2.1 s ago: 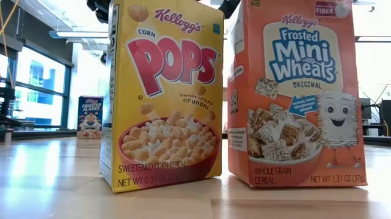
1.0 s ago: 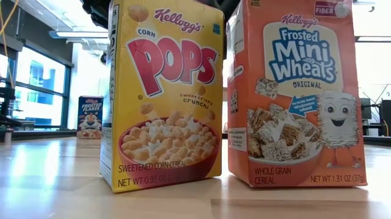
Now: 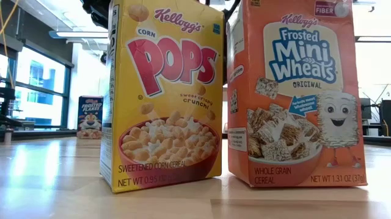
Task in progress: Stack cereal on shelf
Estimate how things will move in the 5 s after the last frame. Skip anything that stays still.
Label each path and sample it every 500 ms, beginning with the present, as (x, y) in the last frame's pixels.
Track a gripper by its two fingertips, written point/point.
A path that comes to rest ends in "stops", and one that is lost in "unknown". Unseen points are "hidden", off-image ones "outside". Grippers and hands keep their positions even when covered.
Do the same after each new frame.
robot's right gripper: (184, 102)/(200, 105) (185, 103)/(196, 105) (186, 103)/(195, 105) (180, 78)/(187, 82) (179, 46)/(183, 49) (188, 45)/(188, 45) (201, 56)/(201, 55) (204, 58)/(204, 57) (203, 68)/(202, 68) stops

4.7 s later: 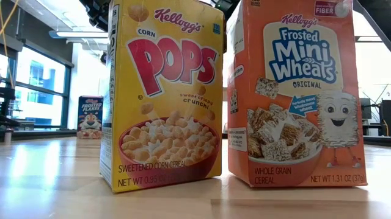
robot's right gripper: (203, 70)/(203, 70) (203, 70)/(202, 70) (202, 71)/(200, 71) (201, 72)/(200, 72) (201, 70)/(200, 69) (204, 63)/(203, 62) (210, 46)/(209, 47) (222, 32)/(216, 40) (227, 15)/(219, 27) outside outside

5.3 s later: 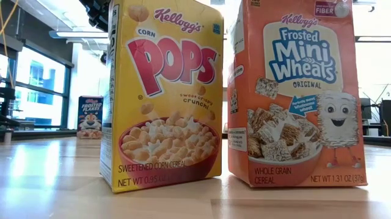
yellow Corn Pops cereal box: (162, 91) (162, 91) (162, 91) (162, 91) (162, 91) (162, 91) (162, 91) (159, 85) (150, 56) (155, 36) (170, 30)
robot's left gripper: (126, 40)/(131, 37) (126, 40)/(131, 37) (126, 40)/(131, 37) (126, 40)/(131, 37) (126, 40)/(131, 37) (127, 39)/(131, 36) (129, 38)/(133, 34) (129, 37)/(134, 34) (129, 38)/(135, 33) (131, 36)/(134, 33) (139, 29)/(141, 23)
robot's right gripper: outside outside outside outside/(169, 16) (198, 11)/(173, 41) (191, 39)/(169, 61) (192, 54)/(173, 71) (184, 49)/(169, 63) (167, 33)/(159, 46) (167, 16)/(162, 25) (180, 21)/(175, 26)

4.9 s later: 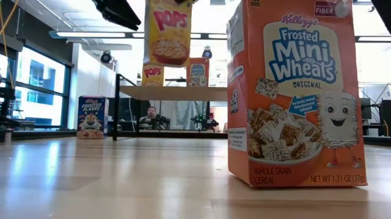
yellow Corn Pops cereal box: (168, 29) (180, 33) (180, 31) (178, 28) (177, 27) (177, 27) (177, 27) (177, 27) (176, 29) (171, 38) (166, 46)
robot's left gripper: (138, 29)/(141, 24) (148, 23)/(151, 16) (162, 29)/(165, 24) (170, 28)/(173, 23) (172, 25)/(174, 21) (172, 25)/(174, 20) (172, 24)/(174, 20) (172, 24)/(174, 20) (172, 26)/(173, 22) (167, 35)/(168, 31) (163, 42)/(164, 38)
robot's right gripper: (177, 18)/(173, 24) (185, 25)/(183, 29) (188, 23)/(187, 27) (184, 20)/(183, 24) (184, 20)/(183, 24) (184, 21)/(184, 25) (184, 21)/(184, 25) (184, 21)/(184, 25) (186, 21)/(186, 27) (191, 17)/(191, 22) outside/(212, 2)

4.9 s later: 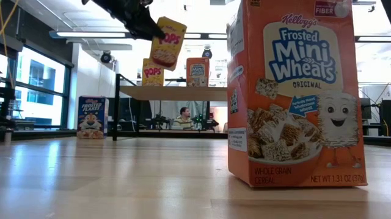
yellow Corn Pops cereal box: (167, 44) (161, 54) (154, 57) (150, 59) (150, 62) (150, 66) stops
robot's left gripper: (164, 41)/(165, 37) (157, 54)/(158, 51) (150, 55)/(150, 51) (146, 58)/(146, 55) (146, 60)/(146, 56) (147, 65)/(146, 60) (147, 67)/(147, 64) (147, 65)/(146, 61) (148, 69)/(148, 65) stops
robot's right gripper: outside/(209, 4) outside/(216, 8) outside/(215, 8) outside/(223, 7) (226, 14)/(226, 23) (233, 16)/(232, 25) (238, 22)/(237, 31) stops

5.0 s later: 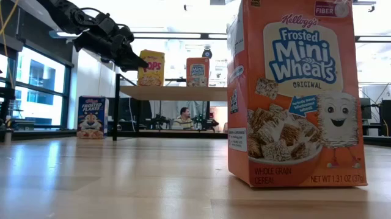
robot's left gripper: (148, 69)/(148, 66) (147, 70)/(147, 67) (148, 70)/(147, 66) (147, 72)/(147, 67) (143, 62)/(144, 57) (136, 41)/(138, 37) (149, 26)/(148, 18) (169, 22)/(168, 12) (199, 22)/(201, 12) (228, 6)/outside outside

